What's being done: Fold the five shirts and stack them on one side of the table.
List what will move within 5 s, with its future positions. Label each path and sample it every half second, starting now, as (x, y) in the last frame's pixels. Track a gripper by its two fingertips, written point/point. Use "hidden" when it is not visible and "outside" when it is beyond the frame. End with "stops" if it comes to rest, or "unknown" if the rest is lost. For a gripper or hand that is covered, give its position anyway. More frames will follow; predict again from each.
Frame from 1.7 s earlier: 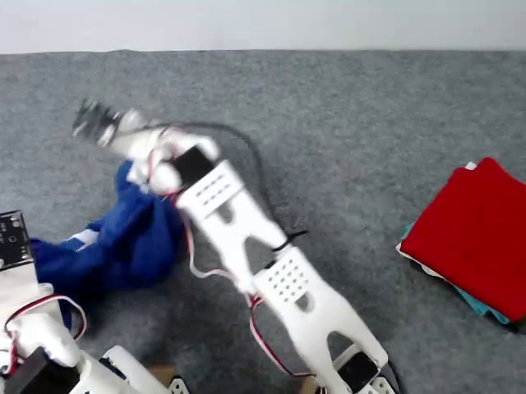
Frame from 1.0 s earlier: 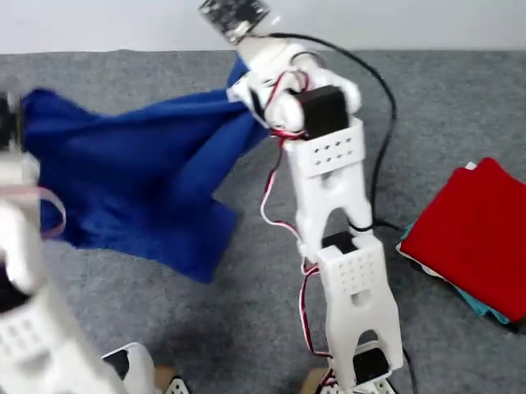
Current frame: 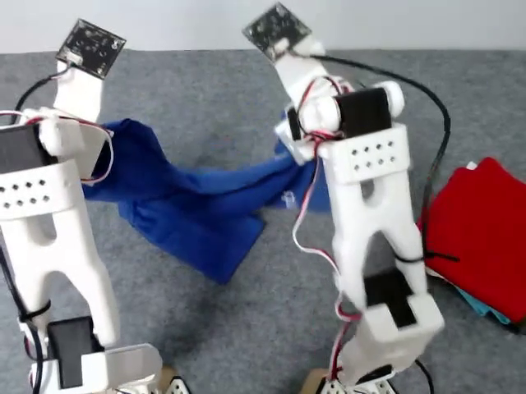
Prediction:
blue printed T-shirt: (199, 195) (203, 207) (208, 219) (210, 226) (210, 227) (214, 221) (220, 198) (223, 147) (232, 116) (242, 143) (241, 180)
left gripper: (85, 169)/(92, 172) (86, 176)/(93, 178) (87, 183)/(94, 185) (89, 189)/(96, 191) (90, 193)/(97, 195) (88, 187)/(94, 188) (76, 159)/(83, 161) (69, 79)/(76, 81) (60, 21)/(71, 21) (13, 20)/(25, 20) (83, 63)/(93, 65)
right gripper: (293, 135)/(298, 131) (283, 173)/(294, 167) (273, 210)/(289, 202) (269, 229)/(287, 219) (273, 221)/(285, 215) (282, 196)/(287, 192) (307, 129)/(312, 125) (355, 58)/(361, 54) (431, 35)/(440, 30) (508, 81)/(518, 75) (437, 128)/(444, 123)

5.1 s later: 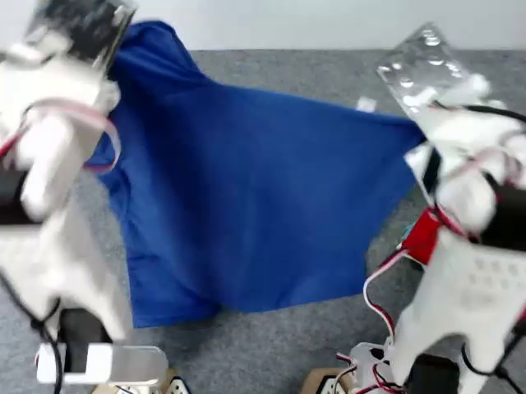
blue printed T-shirt: (240, 185) (252, 175) (251, 166) (246, 196) (243, 212) (241, 223) (240, 231) (238, 231) (238, 230) stops
left gripper: (103, 73)/(111, 76) (150, 61)/(156, 64) (158, 59)/(164, 62) (155, 120)/(161, 123) (149, 174)/(154, 177) (142, 223)/(146, 227) (134, 259)/(138, 263) (119, 245)/(131, 251) (130, 218)/(141, 223) (140, 191)/(150, 194) (145, 173)/(155, 174)
right gripper: (419, 135)/(426, 130) (388, 93)/(394, 89) (366, 77)/(372, 73) (361, 128)/(366, 124) (362, 163)/(367, 159) (364, 191)/(368, 187) (365, 211)/(371, 205) (366, 200)/(383, 185) (360, 196)/(376, 182) (355, 191)/(368, 179) (351, 192)/(363, 181)

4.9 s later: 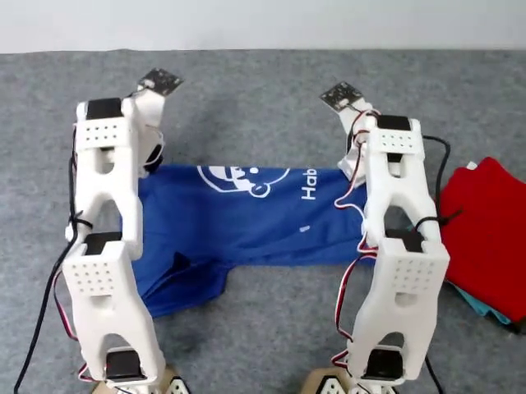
left gripper: (149, 170)/(158, 172) (132, 184)/(141, 186) (116, 198)/(125, 200) (91, 222)/(100, 224) (44, 233)/(52, 232) outside outside outside outside outside outside
right gripper: (350, 188)/(362, 176) (355, 209)/(366, 198) (361, 230)/(370, 220) (336, 236)/(345, 225) (322, 252)/(331, 243) (255, 259)/(263, 250) (185, 271)/(192, 260) (162, 297)/(165, 285) (161, 284)/(163, 276) (162, 265)/(164, 261) (173, 227)/(176, 222)

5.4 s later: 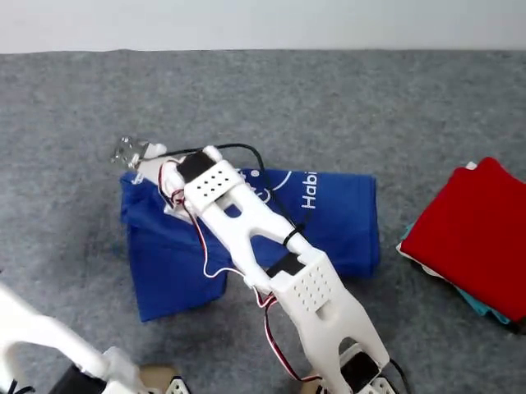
blue printed T-shirt: (240, 231) (240, 231) (240, 231) (240, 231) (240, 231) (241, 235) (247, 228) (254, 221) stops
right gripper: (182, 213)/(187, 207) (175, 230)/(183, 215) (159, 289)/(162, 273) (157, 314)/(156, 298) (163, 315)/(161, 300) (169, 305)/(168, 300) (175, 263)/(176, 258) (184, 219)/(187, 214) (186, 221)/(191, 213) (176, 229)/(179, 222) (198, 209)/(203, 203)

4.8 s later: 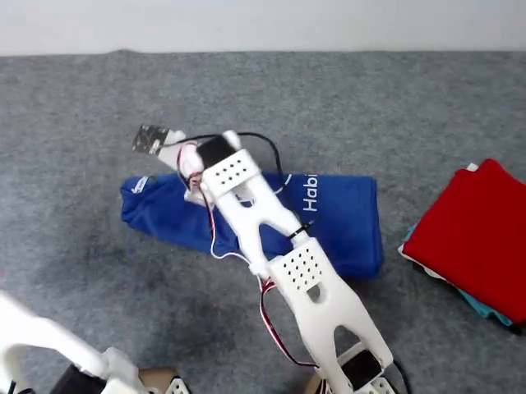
left gripper: outside outside outside outside outside outside (11, 310)/(16, 308) (20, 317)/(25, 314) (25, 320)/(31, 317) stops
right gripper: (200, 206)/(204, 200) (196, 214)/(202, 206) (176, 227)/(180, 220) (191, 220)/(195, 213) (200, 209)/(206, 202) (247, 215)/(255, 208) (305, 225)/(315, 217) (342, 240)/(364, 236) (343, 231)/(370, 229) (350, 231)/(373, 231) (359, 236)/(364, 235)

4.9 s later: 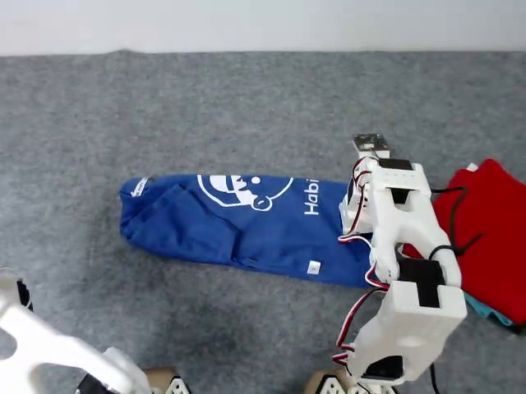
blue printed T-shirt: (255, 226) (257, 229) (222, 223) (209, 220) (197, 216) (189, 218) stops
left gripper: (26, 320)/(32, 318) (26, 320)/(32, 318) (29, 322)/(35, 319) (32, 323)/(38, 321) (36, 324)/(41, 322) stops
right gripper: (358, 237)/(363, 236) (362, 230)/(368, 227) (270, 225)/(275, 221) (226, 210)/(230, 206) (181, 196)/(185, 191) (136, 194)/(150, 176) (177, 199)/(189, 182) (192, 223)/(201, 209) (182, 218)/(191, 204) (160, 232)/(168, 218) (156, 236)/(163, 222)

